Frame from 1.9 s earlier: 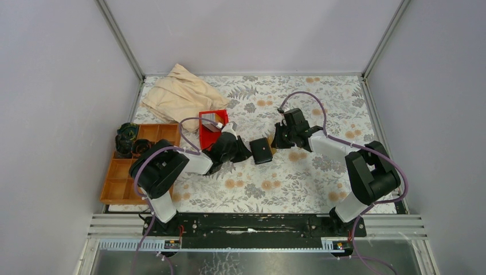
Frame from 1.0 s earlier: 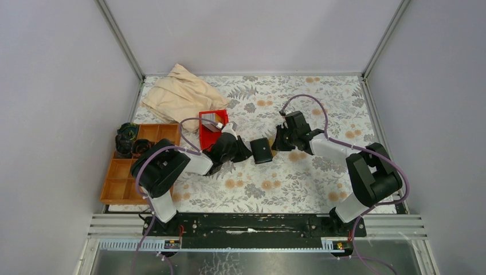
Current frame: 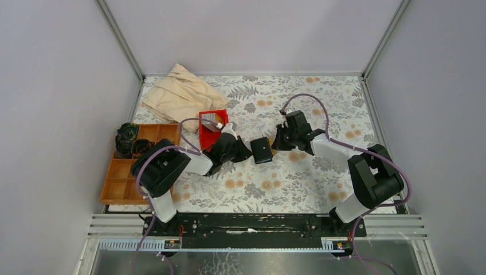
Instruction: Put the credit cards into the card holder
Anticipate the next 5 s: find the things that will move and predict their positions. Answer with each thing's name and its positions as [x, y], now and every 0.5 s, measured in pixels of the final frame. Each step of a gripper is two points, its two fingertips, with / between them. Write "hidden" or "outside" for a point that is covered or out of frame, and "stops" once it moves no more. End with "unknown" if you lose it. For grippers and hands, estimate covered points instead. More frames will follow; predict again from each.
gold credit card: [274, 146] [274, 146] [274, 146] [273, 146] [273, 146] [272, 147] [275, 147] [273, 147] [269, 148] [263, 150] [258, 152]
black card holder with blue sleeves: [261, 150] [261, 150] [261, 150] [262, 151] [265, 151] [273, 153] [276, 153] [274, 157] [271, 157] [269, 158] [267, 158]
robot's left gripper: [250, 152]/[251, 152] [251, 152]/[251, 152] [251, 152]/[251, 152] [251, 153]/[252, 152] [256, 156]/[256, 156] [265, 156]/[265, 156] [269, 155]/[270, 155] [263, 160]/[265, 159] [252, 166]/[256, 165] [238, 171]/[243, 171] [248, 165]/[253, 165]
robot's right gripper: [273, 146]/[273, 146] [273, 146]/[273, 146] [272, 147]/[272, 147] [270, 148]/[270, 148] [270, 148]/[270, 148] [270, 149]/[270, 149] [273, 148]/[273, 148] [271, 152]/[271, 152] [268, 152]/[268, 152] [264, 150]/[264, 150] [259, 153]/[259, 153]

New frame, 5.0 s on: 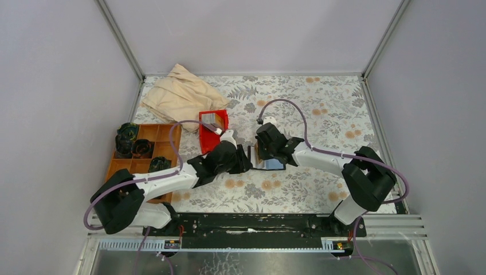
gold credit card: [258, 152] [257, 153] [256, 153] [256, 153] [257, 153] [262, 148] hidden hidden hidden [283, 153] [283, 153]
robot's right gripper: [259, 153]/[259, 153] [258, 155]/[258, 155] [257, 154]/[257, 154] [257, 154]/[257, 154] [258, 155]/[258, 155] [263, 149]/[263, 149] [280, 151]/[280, 151] [285, 153]/[285, 153] stops

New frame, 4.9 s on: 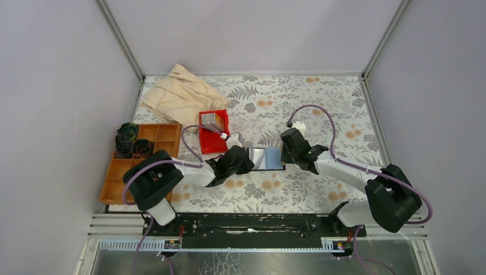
gold credit card: [283, 153] [283, 153] [283, 153] [282, 154] [277, 153] [273, 152] [270, 149] [264, 150] [262, 151] [264, 151] [267, 151]
robot's right gripper: [284, 155]/[284, 155] [283, 156]/[283, 156] [284, 155]/[284, 155] [282, 155]/[282, 155] [278, 153]/[278, 153] [273, 151]/[273, 151] [270, 149]/[270, 149] [264, 150]/[264, 150] [262, 151]/[262, 151] [264, 151]/[264, 151] [268, 151]/[268, 151]

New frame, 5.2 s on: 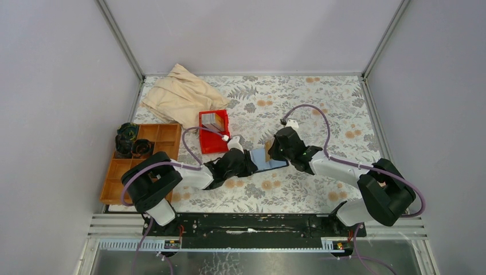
gold credit card: [270, 151] [270, 150] [268, 152] [264, 153] [264, 153] [266, 153] [266, 153] [266, 155] [266, 156] [264, 157] [262, 157]
robot's left gripper: [255, 167]/[257, 167] [249, 163]/[251, 163] [252, 160]/[254, 160] [255, 160]/[257, 159] [254, 162]/[256, 161] [252, 161]/[255, 161] [252, 161]/[254, 161] [252, 161]/[254, 161] [251, 161]/[253, 161] [248, 160]/[250, 160] [243, 161]/[245, 161]

